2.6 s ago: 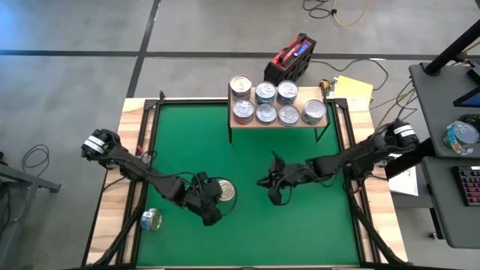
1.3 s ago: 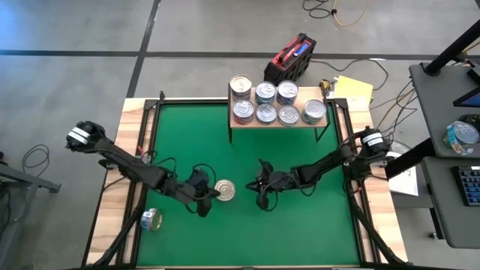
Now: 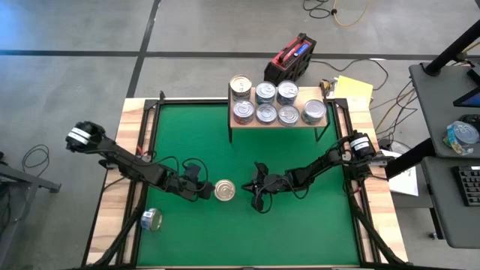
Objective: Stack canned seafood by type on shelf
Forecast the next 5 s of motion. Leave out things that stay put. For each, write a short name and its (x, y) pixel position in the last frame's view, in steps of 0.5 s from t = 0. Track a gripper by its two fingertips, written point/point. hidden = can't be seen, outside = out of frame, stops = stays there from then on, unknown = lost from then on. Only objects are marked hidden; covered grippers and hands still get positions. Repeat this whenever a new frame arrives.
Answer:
red-labeled can with gold lid: (224, 190) (224, 190) (229, 191) (232, 191) (233, 191) (236, 192) stops
robot's left gripper: (208, 186)/(214, 188) (214, 190)/(220, 192) (219, 192)/(225, 195) (223, 191)/(228, 194) (225, 188)/(230, 192) (229, 186)/(233, 190) (235, 188)/(238, 193) (237, 193)/(241, 200) (238, 191)/(243, 199) (238, 191)/(243, 197) (235, 187)/(240, 195)

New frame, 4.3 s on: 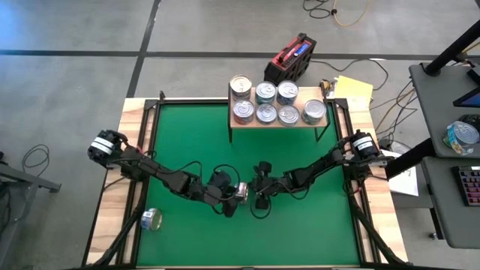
robot's left gripper: (238, 191)/(243, 198) (237, 190)/(242, 197) (228, 186)/(235, 192) (230, 186)/(241, 193) stops
robot's right gripper: (246, 186)/(246, 186) (247, 186)/(247, 185) (247, 186)/(247, 185) (247, 186)/(247, 185) (247, 186)/(247, 185) (247, 186)/(247, 185) (245, 186)/(245, 186) (244, 193)/(244, 193) (241, 198)/(241, 197) (241, 198)/(241, 198) (245, 194)/(245, 194)

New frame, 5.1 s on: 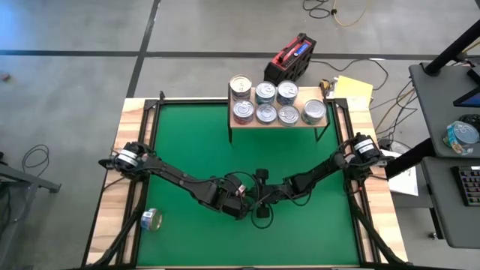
red-labeled can with gold lid: (238, 194) (241, 191) (237, 191) (237, 187) (237, 183) (236, 171) (235, 159) (235, 154) stops
robot's left gripper: (231, 191)/(238, 196) (233, 186)/(239, 193) (233, 187)/(239, 195) (235, 187)/(240, 195) (231, 180)/(234, 187) (229, 167)/(231, 172) (228, 155)/(228, 157) (231, 155)/(231, 158) stops
robot's right gripper: (245, 194)/(245, 194) (251, 191)/(251, 191) (256, 188)/(256, 188) (258, 186)/(258, 186) (256, 186)/(256, 186) (253, 182)/(253, 181) (252, 172)/(252, 172) (251, 168)/(250, 166) (250, 165)/(248, 161) (245, 160)/(241, 155) (241, 159)/(238, 156)

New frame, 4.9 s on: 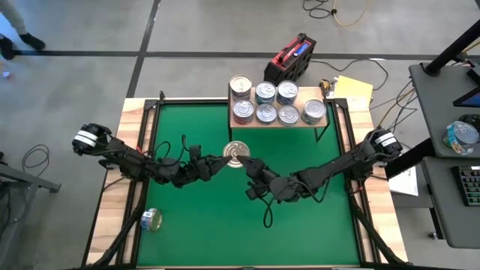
red-labeled can with gold lid: (236, 154) (235, 152) (235, 153) (235, 153) (239, 147) (241, 124) (243, 100) (243, 86) (238, 81) (240, 82) (241, 84)
robot's left gripper: (232, 157)/(232, 159) (233, 157)/(232, 161) (235, 162)/(234, 167) (236, 165)/(235, 169) (236, 164)/(236, 171) (234, 161)/(236, 174) (215, 141)/(222, 154) (207, 135)/(216, 146) (206, 136)/(215, 146) (199, 131)/(209, 140) (199, 132)/(209, 140)
robot's right gripper: (241, 159)/(238, 156) (242, 158)/(239, 155) (242, 158)/(239, 155) (241, 159)/(239, 156) (245, 153)/(243, 150) (249, 133)/(249, 127) (248, 106)/(249, 98) (248, 94)/(248, 86) (242, 87)/(241, 79) (247, 88)/(246, 79) (248, 90)/(247, 81)

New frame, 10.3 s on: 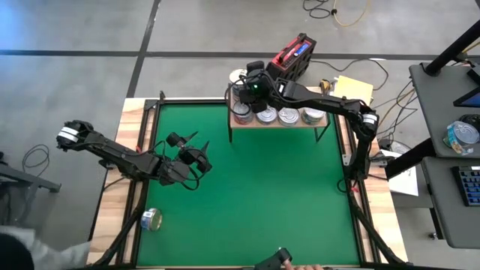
robot's left gripper: (199, 132)/(208, 141) (199, 132)/(208, 141) (199, 132)/(208, 141) (205, 136)/(213, 145) (209, 138)/(217, 149) (217, 158)/(223, 169) (203, 177)/(210, 186) (181, 191)/(191, 199) (162, 201)/(172, 207) (154, 205)/(165, 211) (144, 213)/(158, 220)
robot's right gripper: (248, 89)/(247, 75) (248, 91)/(247, 76) (250, 93)/(249, 78) (254, 129)/(254, 116) (250, 178)/(248, 168) (259, 192)/(257, 181) (265, 191)/(264, 181) (266, 193)/(264, 183) (266, 194)/(264, 183) (271, 198)/(269, 188) (270, 199)/(267, 189)

